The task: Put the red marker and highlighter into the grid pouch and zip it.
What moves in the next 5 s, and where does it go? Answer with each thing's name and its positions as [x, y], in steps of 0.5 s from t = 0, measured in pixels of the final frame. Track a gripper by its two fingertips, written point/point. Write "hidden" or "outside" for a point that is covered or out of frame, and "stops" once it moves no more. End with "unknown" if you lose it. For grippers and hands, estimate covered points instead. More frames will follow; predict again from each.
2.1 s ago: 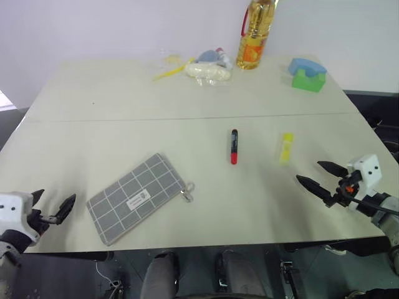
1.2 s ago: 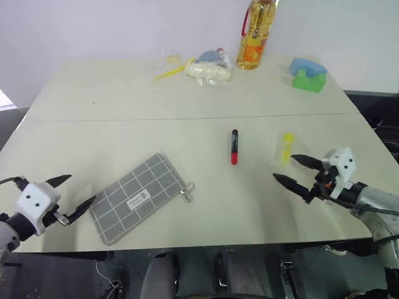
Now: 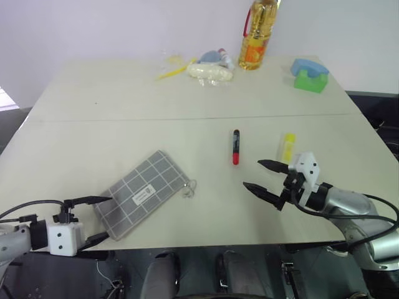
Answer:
grey grid zipper pouch: [141, 195] [150, 180] [169, 178] [171, 182] [170, 182] [168, 175] [168, 162] [173, 161] [179, 155] [191, 142] [190, 135]
left gripper: [112, 198]/[110, 234] [127, 211]/[123, 217] [145, 204]/[141, 211] [151, 200]/[147, 217] [156, 191]/[152, 218] [160, 194]/[150, 204] [159, 176]/[154, 186] [163, 173]/[159, 183] [169, 167]/[166, 177] [181, 154]/[179, 163] [181, 146]/[180, 154]
right gripper: [257, 161]/[243, 183] [251, 163]/[237, 184] [226, 154]/[214, 176] [204, 160]/[201, 164] [201, 166]/[199, 167] [208, 162]/[203, 167] [233, 149]/[215, 163] [222, 147]/[211, 155] [205, 153]/[202, 155] [186, 161]/[184, 165] [201, 153]/[193, 161]

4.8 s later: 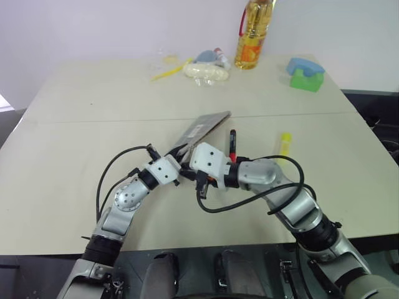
grey grid zipper pouch: [198, 133] [177, 138] [176, 139] [187, 136] [196, 133] [199, 141] [213, 158] [214, 150] [212, 135] [211, 135] [206, 135]
black marker with red cap: [234, 146] [234, 146] [234, 146] [234, 137] [232, 130] [227, 140] [220, 161] [220, 151] [218, 133] hidden hidden
yellow highlighter: [286, 148] [286, 148] [286, 148] [286, 148] [286, 148] [286, 148] [286, 148] [286, 148] [286, 147] [281, 143] [256, 132]
left gripper: [188, 143]/[186, 153] [170, 149]/[171, 156] [171, 152]/[171, 158] [173, 149]/[175, 155] [174, 147]/[178, 152] [177, 156]/[181, 161] [190, 165]/[190, 172] [191, 160]/[191, 166] [194, 146]/[197, 151] [193, 146]/[196, 151] [185, 146]/[188, 150]
right gripper: [181, 167]/[179, 171] [231, 133]/[215, 148] [229, 135]/[225, 149] [235, 133]/[232, 142] [238, 133]/[236, 137] [234, 140]/[233, 144] [223, 158]/[220, 164] [238, 135]/[232, 163] [287, 133]/[274, 142] [279, 148]/[276, 152] [264, 136]/[261, 143]

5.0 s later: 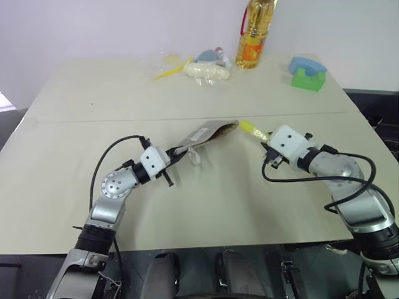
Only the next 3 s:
grey grid zipper pouch: [206, 135] [212, 144] [218, 154] [221, 155] [224, 132] [226, 128] [223, 139]
yellow highlighter: [256, 132] [248, 145] [239, 159] [233, 165] hidden hidden hidden
left gripper: [185, 146]/[188, 150] [191, 156]/[192, 161] [196, 166]/[195, 172] [200, 166]/[199, 172] [201, 141]/[203, 147] [202, 135]/[205, 141] [196, 142]/[202, 145]
right gripper: [264, 136]/[261, 143] [252, 145]/[251, 154] [240, 154]/[241, 165] [232, 151]/[231, 172] [230, 134]/[214, 156] [223, 139]/[212, 147] [272, 124]/[271, 128]

